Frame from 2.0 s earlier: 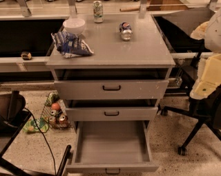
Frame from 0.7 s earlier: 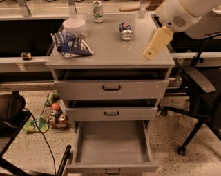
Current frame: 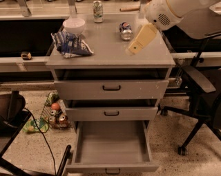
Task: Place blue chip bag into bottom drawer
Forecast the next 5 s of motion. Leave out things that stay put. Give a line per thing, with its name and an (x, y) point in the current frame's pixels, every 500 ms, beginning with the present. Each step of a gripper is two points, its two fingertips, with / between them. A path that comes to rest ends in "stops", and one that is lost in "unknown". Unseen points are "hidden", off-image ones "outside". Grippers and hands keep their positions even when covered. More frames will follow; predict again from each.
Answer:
robot gripper: (129, 53)/(144, 10) (108, 52)/(121, 12) (91, 52)/(103, 16) (79, 53)/(91, 20) (74, 54)/(85, 22) (68, 54)/(79, 23) (64, 54)/(73, 23) (57, 53)/(65, 24) (51, 51)/(61, 25) (50, 50)/(57, 32) (55, 46)/(59, 36)

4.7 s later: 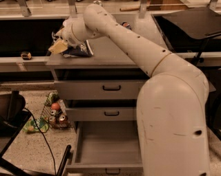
blue chip bag: (72, 45) (74, 46) (76, 45) (76, 44) (77, 43) (74, 46) (74, 50) (75, 59) (80, 79) (83, 96) (86, 104)
robot gripper: (50, 50)/(56, 34) (57, 43)/(60, 37) (60, 39)/(62, 35) (62, 36)/(63, 32) (63, 32)/(65, 28) (60, 35)/(61, 31) (58, 38)/(60, 34) (59, 48)/(61, 44) (62, 67)/(64, 63) (66, 86)/(67, 82) (69, 92)/(71, 88)

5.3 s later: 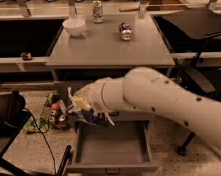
blue chip bag: (89, 111) (99, 140) (105, 147) (112, 144) (117, 142) (120, 142) (120, 142) (121, 141) (121, 142) (120, 144) (119, 145)
robot gripper: (73, 98)/(74, 95) (85, 127)/(87, 123) (93, 134)/(95, 131) (101, 132)/(102, 129) (108, 130)/(110, 128) (111, 130)/(113, 128) (112, 130)/(114, 128) (112, 130)/(114, 128) (113, 131)/(115, 129) (112, 133)/(114, 131) (112, 135)/(114, 133)

